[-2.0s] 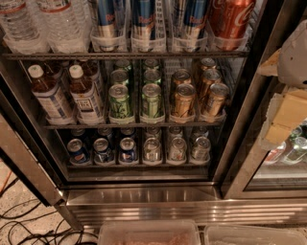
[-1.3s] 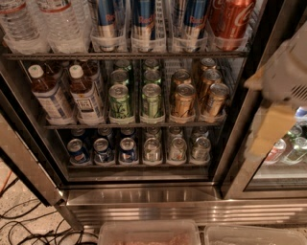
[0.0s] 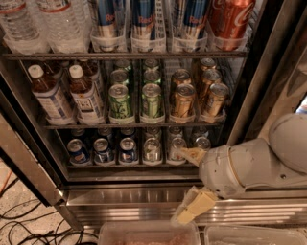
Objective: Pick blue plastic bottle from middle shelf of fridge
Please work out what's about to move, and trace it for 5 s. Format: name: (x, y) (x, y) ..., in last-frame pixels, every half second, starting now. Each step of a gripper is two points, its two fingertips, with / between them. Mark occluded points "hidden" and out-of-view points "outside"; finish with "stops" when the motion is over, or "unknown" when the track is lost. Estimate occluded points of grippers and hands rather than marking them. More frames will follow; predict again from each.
robot gripper with yellow fingers: (177, 151)/(175, 224) (162, 145)/(156, 224) (159, 144)/(147, 222) (165, 149)/(136, 217) (162, 131)/(117, 190) (149, 111)/(93, 164) (124, 101)/(64, 153) (119, 104)/(61, 157) (107, 113)/(50, 172) (92, 118)/(32, 173) (78, 122)/(13, 174)

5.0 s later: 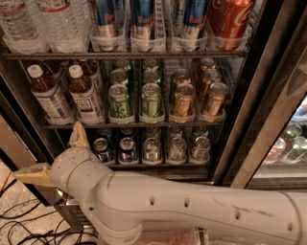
robot gripper with yellow fingers: (78, 122)/(13, 174) (79, 118)/(13, 164) (81, 117)/(15, 165) (85, 114)/(19, 158) (87, 112)/(21, 153) (82, 114)/(25, 149) (68, 118)/(39, 135) (64, 121)/(43, 133) (65, 119)/(41, 134) (71, 115)/(36, 135) (74, 108)/(35, 131)

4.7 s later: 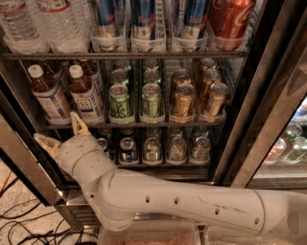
tea bottle with blue label: (86, 96) (86, 96) (87, 95) (88, 95) (89, 94) (92, 95) (93, 95) (91, 95) (90, 95) (88, 95) (87, 95)
tea bottle with blue label: (59, 80) (59, 80) (59, 80) (59, 80) (59, 80) (59, 80) (57, 80) (54, 80) (51, 80) (48, 80) (47, 82)
robot gripper with yellow fingers: (72, 112)/(35, 135) (75, 106)/(36, 129) (73, 101)/(35, 123) (70, 98)/(35, 118) (67, 94)/(34, 113) (69, 93)/(35, 113) (67, 89)/(31, 110) (64, 85)/(28, 105) (63, 84)/(30, 101) stops

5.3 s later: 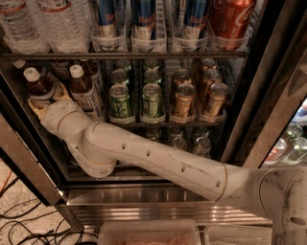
tea bottle with blue label: (47, 98) (44, 97) (39, 96) (30, 99) (28, 103) (26, 104) (28, 107) (32, 111) (33, 114) (32, 114) (35, 107)
robot gripper with yellow fingers: (59, 83)/(29, 100) (56, 81)/(25, 98) (51, 78)/(19, 97) (40, 81)/(9, 102) (38, 86)/(6, 108) (36, 87)/(4, 109) (38, 90)/(6, 112) (42, 94)/(11, 117) (42, 97)/(12, 120) (41, 96)/(11, 119) (45, 90)/(15, 114)

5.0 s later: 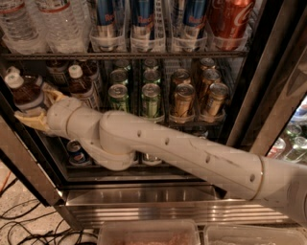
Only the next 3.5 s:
tea bottle with blue label: (35, 107) (40, 100) (42, 98) (46, 104) (49, 111) (50, 112) (53, 113) (59, 117)
robot gripper with yellow fingers: (45, 90)/(15, 114) (49, 85)/(22, 108) (50, 83)/(24, 107) (54, 88)/(27, 113) (57, 96)/(31, 122) (57, 96)/(31, 122) (60, 97)/(35, 124) (66, 101)/(41, 129)

